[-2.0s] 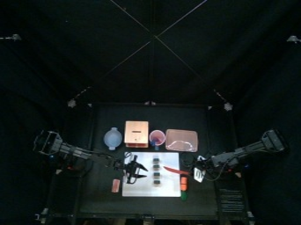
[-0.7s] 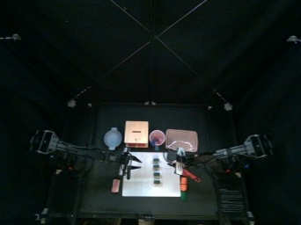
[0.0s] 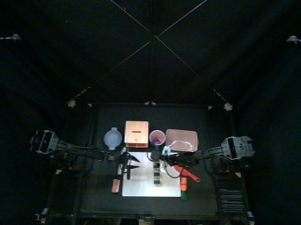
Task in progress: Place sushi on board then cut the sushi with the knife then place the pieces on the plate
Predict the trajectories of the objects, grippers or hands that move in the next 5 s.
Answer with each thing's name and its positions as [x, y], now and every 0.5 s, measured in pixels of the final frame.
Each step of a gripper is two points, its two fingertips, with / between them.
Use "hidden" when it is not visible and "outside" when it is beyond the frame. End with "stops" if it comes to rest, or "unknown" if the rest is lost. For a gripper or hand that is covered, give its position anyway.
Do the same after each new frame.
dark green sushi piece: [156, 161] hidden hidden hidden hidden hidden [172, 141] stops
dark green sushi piece: [157, 167] [157, 167] [157, 167] [157, 167] [157, 167] [157, 167] [157, 167] hidden hidden hidden [179, 142]
robot's right gripper: [154, 165]/[156, 156] [154, 163]/[156, 154] [155, 162]/[156, 156] [167, 151]/[169, 146] [169, 144]/[172, 139] [168, 145]/[172, 138] [158, 168]/[160, 158] [155, 171]/[157, 161] [158, 167]/[159, 161] [177, 148]/[180, 143] [176, 144]/[181, 138]

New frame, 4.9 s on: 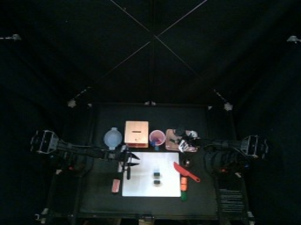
dark green sushi piece: [157, 175] [157, 175] [157, 175] hidden hidden hidden hidden [186, 143] stops
robot's right gripper: [176, 144]/[180, 139] [167, 154]/[171, 145] [157, 176]/[158, 166] [154, 179]/[156, 169] [157, 175]/[157, 169] [176, 146]/[179, 142] [181, 145]/[185, 141] [173, 150]/[178, 143] [160, 180]/[160, 170] [156, 186]/[156, 176] [156, 183]/[156, 177]

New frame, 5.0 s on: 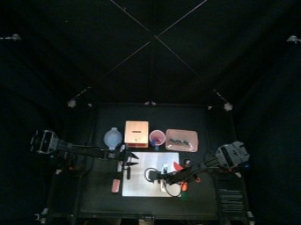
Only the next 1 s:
robot's right gripper: [156, 184]/[156, 177] [171, 152]/[174, 147] [181, 134]/[185, 131]

